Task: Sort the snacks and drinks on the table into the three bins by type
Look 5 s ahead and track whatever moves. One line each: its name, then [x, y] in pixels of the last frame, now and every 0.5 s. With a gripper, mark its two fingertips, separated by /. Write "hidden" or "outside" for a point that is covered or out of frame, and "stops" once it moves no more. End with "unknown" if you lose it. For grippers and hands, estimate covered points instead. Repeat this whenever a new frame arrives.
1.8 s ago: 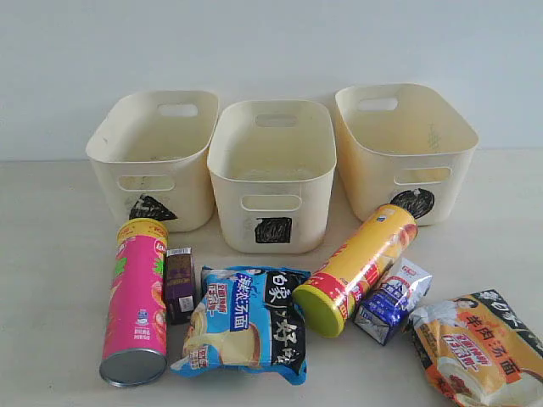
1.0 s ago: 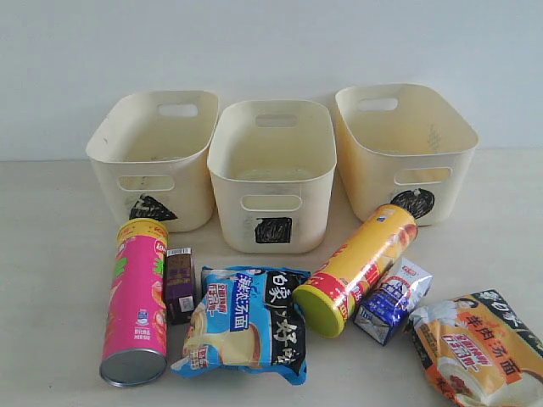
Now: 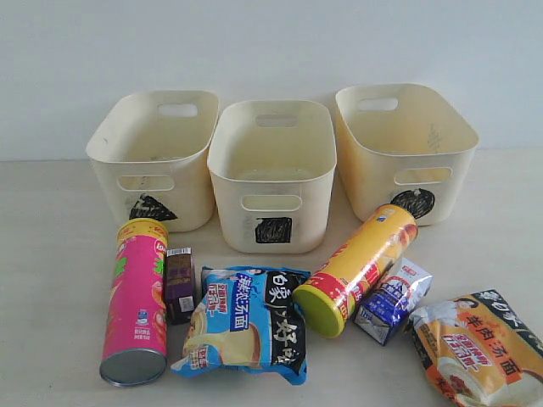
orange noodle packet: [481, 353] [481, 353] [481, 353] [470, 360] [462, 364] [470, 352] [481, 322] [492, 288] [488, 177] [467, 93] [436, 70]
robot's right gripper: outside outside [504, 319]/outside [469, 340]/[510, 355] [482, 368]/[500, 377] [502, 351]/[516, 355] [491, 302]/[500, 305] [524, 261]/[533, 267] [514, 161]/[519, 170] [511, 61]/[515, 71] [469, 58]/[474, 65]

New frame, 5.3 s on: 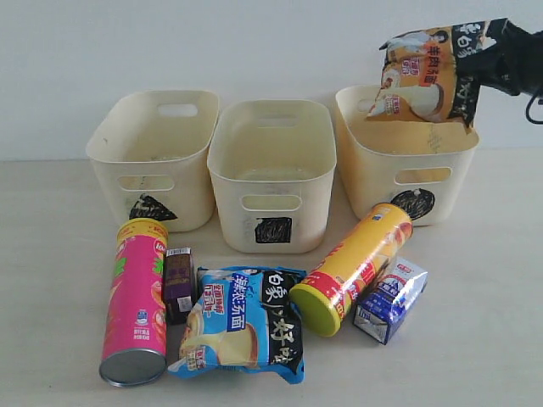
orange noodle packet: [431, 75] [409, 81] [406, 159] [406, 165] stops
robot's right gripper: [458, 65]/[464, 72] [435, 67]/[444, 75] [426, 63]/[452, 81] [469, 69]/[469, 69] [497, 112]/[497, 112] [512, 132]/[512, 132] [437, 175]/[437, 175] [360, 224]/[360, 224] [265, 329]/[265, 329] [231, 393]/[234, 320] [212, 396]/[210, 320]

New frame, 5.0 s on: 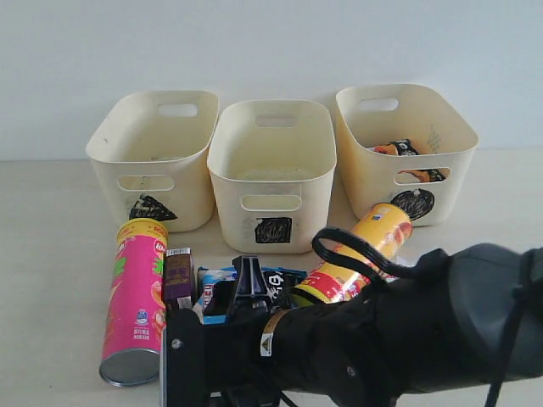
blue noodle packet: [243, 322] [243, 322] [239, 310] [225, 283] [229, 220] [324, 119] [424, 56] [410, 80] [397, 110] [392, 139] [392, 139]
pink chips can: [137, 302] [137, 302] [123, 302] [117, 303] [129, 302] stops
robot's right gripper: [212, 396]/[210, 320] [223, 371]/[226, 292] [227, 357]/[227, 320] [211, 320]/[210, 288] [211, 256]/[212, 223] [301, 155]/[309, 123] [401, 78]/[413, 51] [383, 99]/[394, 77] [380, 112]/[399, 75] [381, 104]/[409, 61] [341, 84]/[341, 83]

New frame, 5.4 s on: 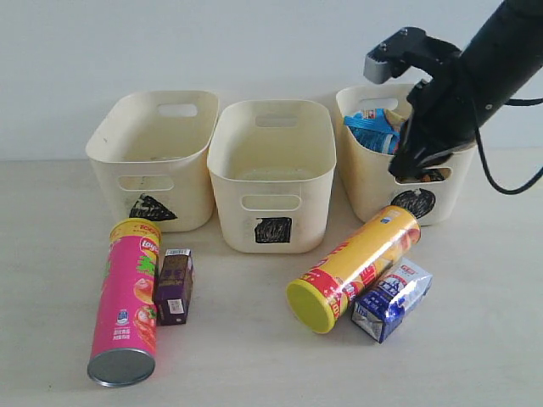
blue and white milk carton: [392, 300] [392, 300] [392, 300] [392, 300] [392, 301] [393, 301] [398, 302] [404, 304] [418, 303] [384, 247] [334, 180]
robot's right gripper: [395, 174]/[396, 174] [443, 205]/[447, 203] [398, 296]/[448, 256] [381, 312]/[432, 265] [374, 327]/[422, 280] [377, 336]/[419, 290] [394, 351]/[432, 301] [393, 338]/[432, 288] [410, 344]/[446, 290] [393, 245]/[436, 194] [313, 147]/[363, 111]

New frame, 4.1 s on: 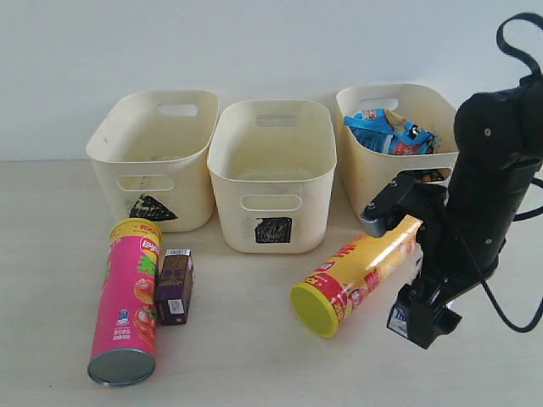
blue and white milk carton: [423, 301] [374, 234] [324, 167] [281, 114] [270, 117] [272, 111] [278, 128] [285, 173] [286, 181] stops
robot's right gripper: [413, 338]/[450, 283] [374, 223]/[420, 176] [300, 142]/[348, 109] [261, 146]/[304, 114] [258, 145]/[300, 113] [256, 132]/[301, 101] [265, 124]/[320, 101] [271, 134]/[312, 112] [282, 147]/[282, 147] [216, 184]/[216, 184] [159, 231]/[203, 210]

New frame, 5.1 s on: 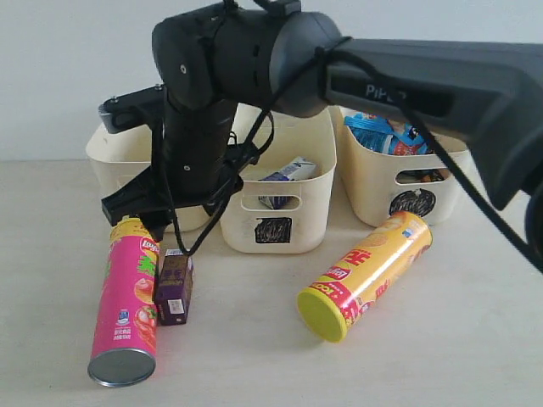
purple drink carton: [175, 287] [175, 287] [182, 286] [196, 286] [194, 291] [208, 286] [221, 272] [206, 249] [207, 248] [204, 248] [208, 252]
pink chips can: [127, 302] [127, 302] [121, 303] [106, 305] [108, 305] [130, 301] [151, 298] [136, 300] [116, 304] [124, 302] [138, 300]
robot's right gripper: [155, 234]/[203, 212] [152, 251]/[199, 231] [158, 265]/[202, 246] [179, 273]/[217, 253] [174, 277]/[204, 262] [196, 272]/[217, 258] [207, 246]/[225, 233] [218, 238]/[218, 238] [181, 258]/[231, 235] [174, 271]/[221, 250] [190, 277]/[223, 261]

